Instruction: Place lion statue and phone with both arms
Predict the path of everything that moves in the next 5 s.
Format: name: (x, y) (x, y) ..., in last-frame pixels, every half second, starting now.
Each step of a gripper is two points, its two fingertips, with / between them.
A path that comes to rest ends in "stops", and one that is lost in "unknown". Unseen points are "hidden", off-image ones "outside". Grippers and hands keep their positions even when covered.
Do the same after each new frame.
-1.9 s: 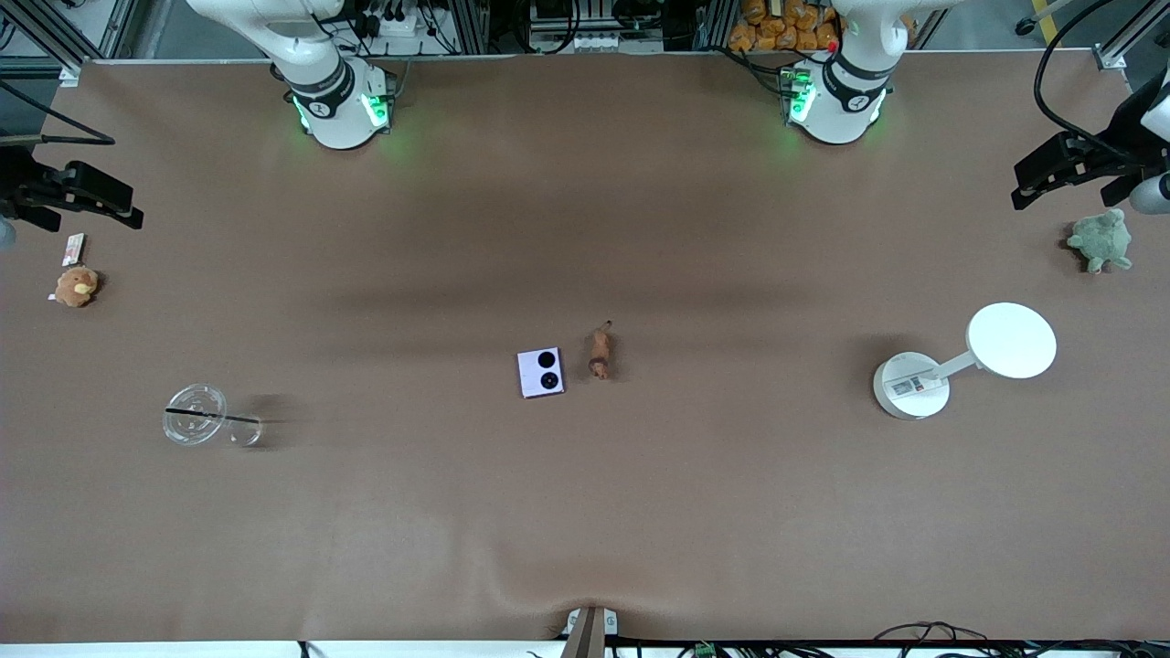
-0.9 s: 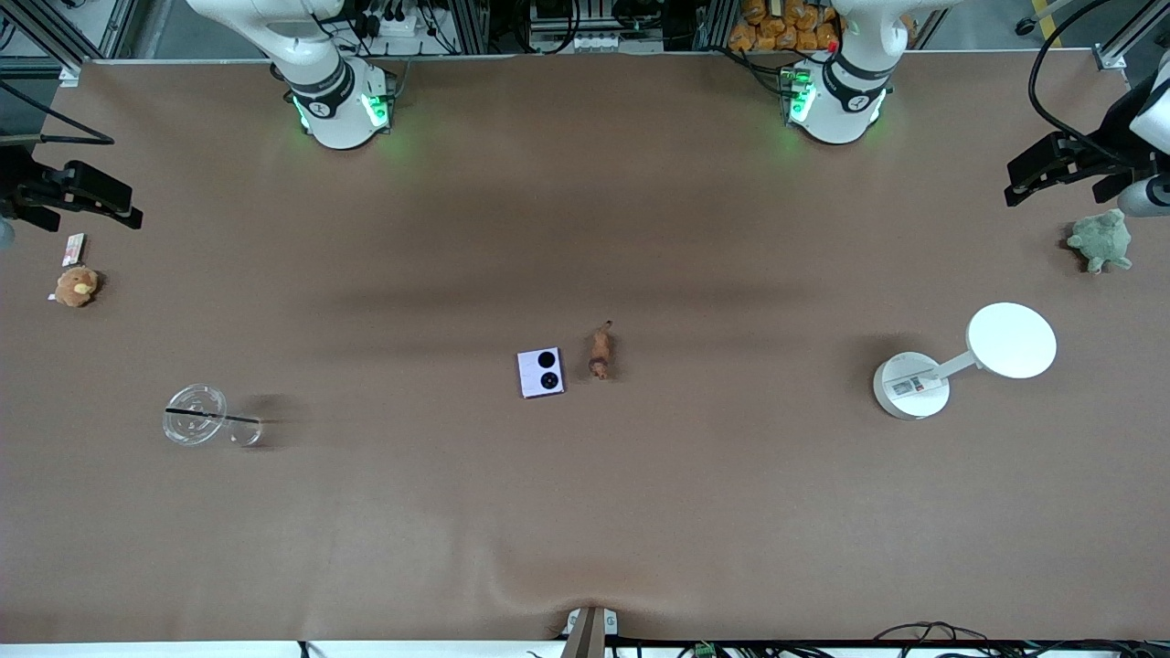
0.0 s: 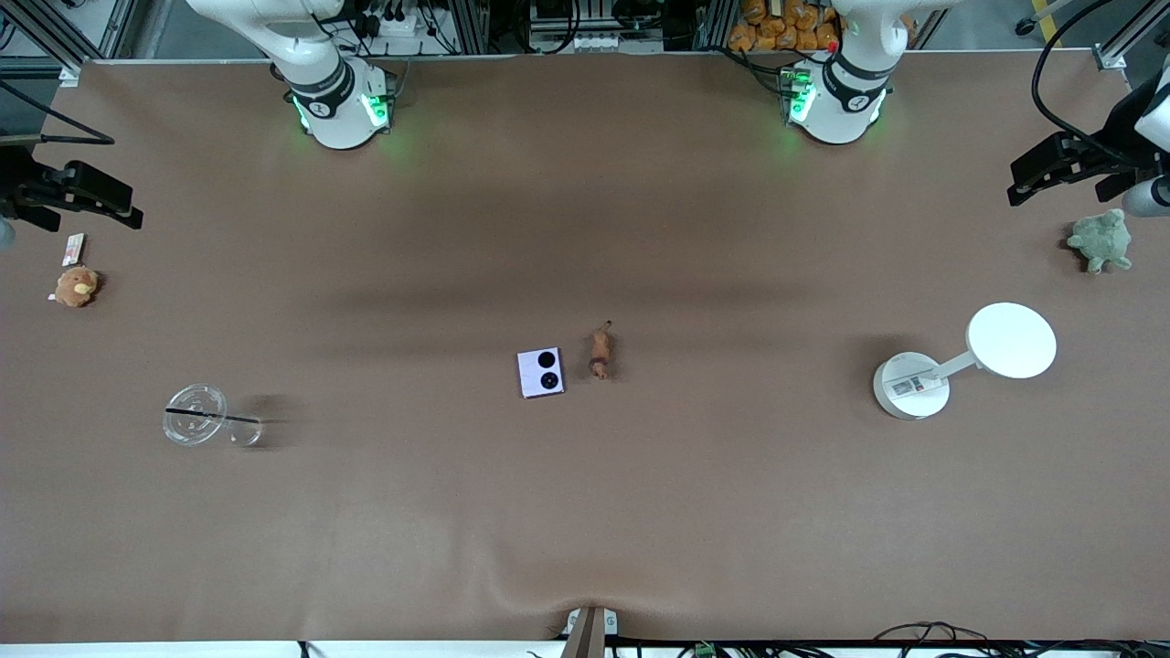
robot's left gripper: (1014, 202)/(1095, 197) (982, 216)/(1060, 214) (858, 267)/(927, 262) (730, 317)/(794, 306) (627, 355)/(682, 339) (581, 371)/(633, 361) (581, 369)/(631, 365) (590, 367)/(620, 364) (605, 370)/(625, 369) (674, 376)/(696, 375) (756, 385)/(778, 385)
robot's right gripper: (62, 224)/(138, 221) (63, 224)/(139, 221) (63, 224)/(140, 221) (65, 225)/(141, 222) (67, 227)/(143, 224) (68, 227)/(144, 224) (68, 228)/(144, 225) (88, 230)/(159, 224) (149, 275)/(207, 266) (325, 343)/(375, 328) (418, 385)/(465, 370)

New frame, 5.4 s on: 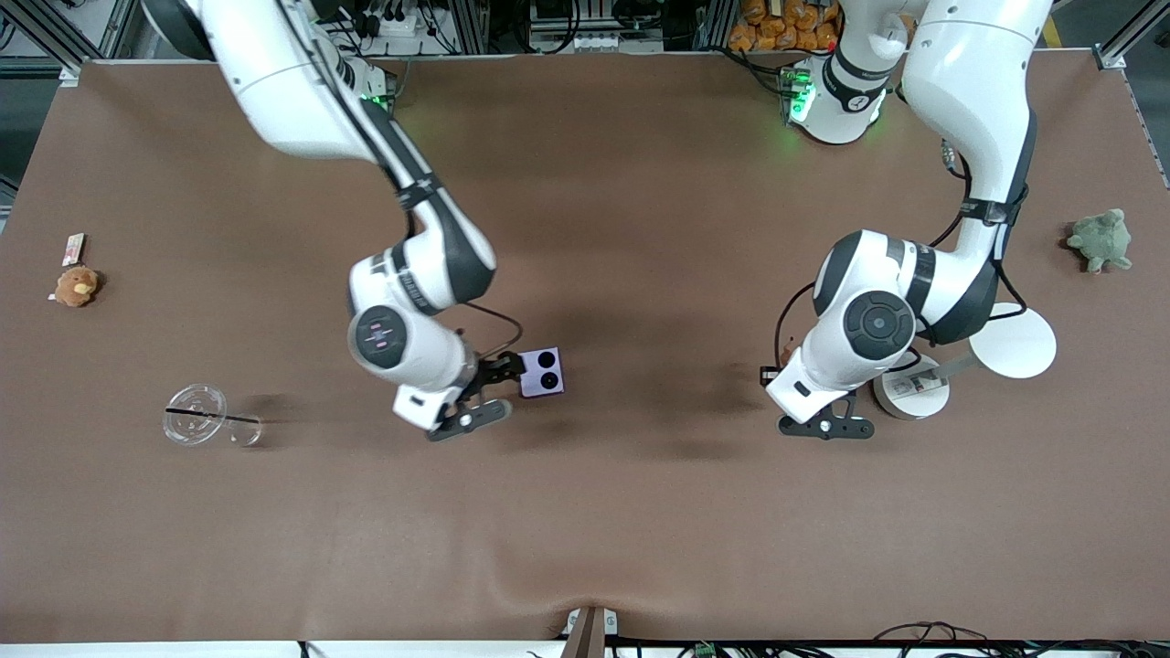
lavender folded phone: (539, 373) (539, 373) (539, 373) (539, 373) (539, 373) (539, 373) (480, 396) (386, 418) (303, 420) stops
robot's left gripper: (781, 391)/(802, 392) (803, 388)/(824, 390) (845, 390)/(865, 393) (856, 391)/(876, 395) (857, 394)/(877, 398) (848, 394)/(882, 400) (834, 394)/(886, 405) (800, 379)/(854, 390) (813, 361)/(873, 372) (870, 335)/(939, 343) (950, 309)/(1029, 311)
robot's right gripper: (469, 394)/(516, 376) (501, 383)/(547, 366) (507, 383)/(554, 370) (513, 384)/(559, 372) (525, 380)/(570, 370) (530, 380)/(569, 372) (481, 404)/(523, 401) (321, 429)/(364, 431) (278, 428)/(319, 427) (277, 428)/(324, 426) (260, 445)/(310, 442)

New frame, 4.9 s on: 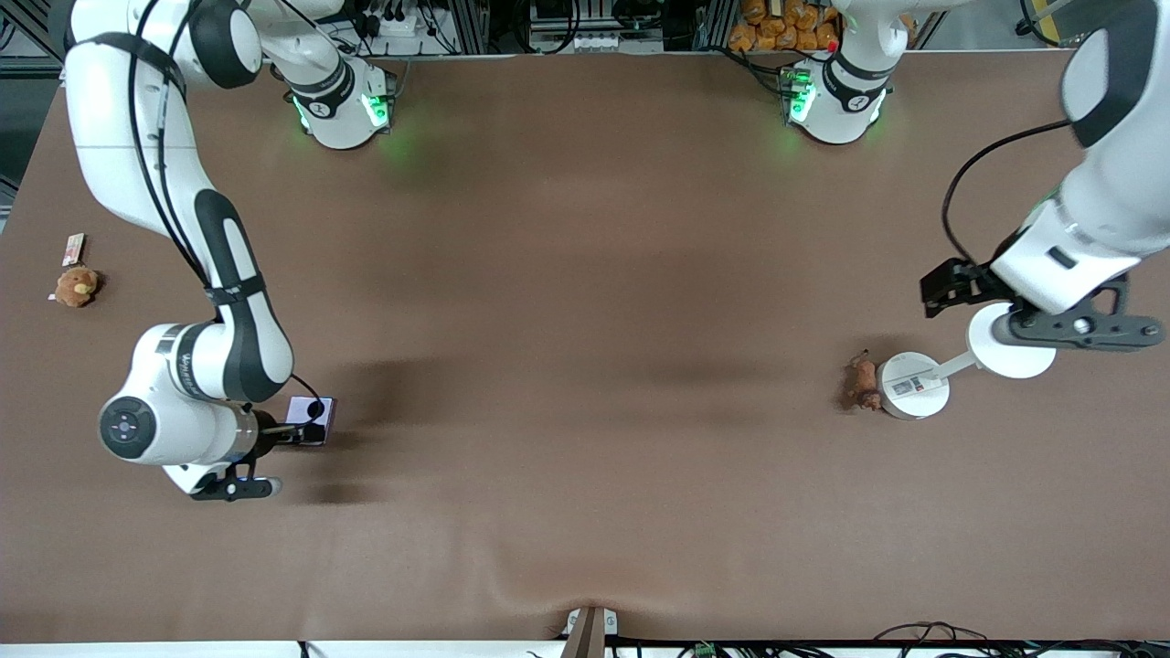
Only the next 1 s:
robot's left gripper: (933, 314)/(1010, 317) (991, 270)/(1073, 271) (992, 220)/(1074, 222)
robot's right gripper: (269, 439)/(317, 436) (212, 427)/(269, 422) (99, 293)/(167, 289)

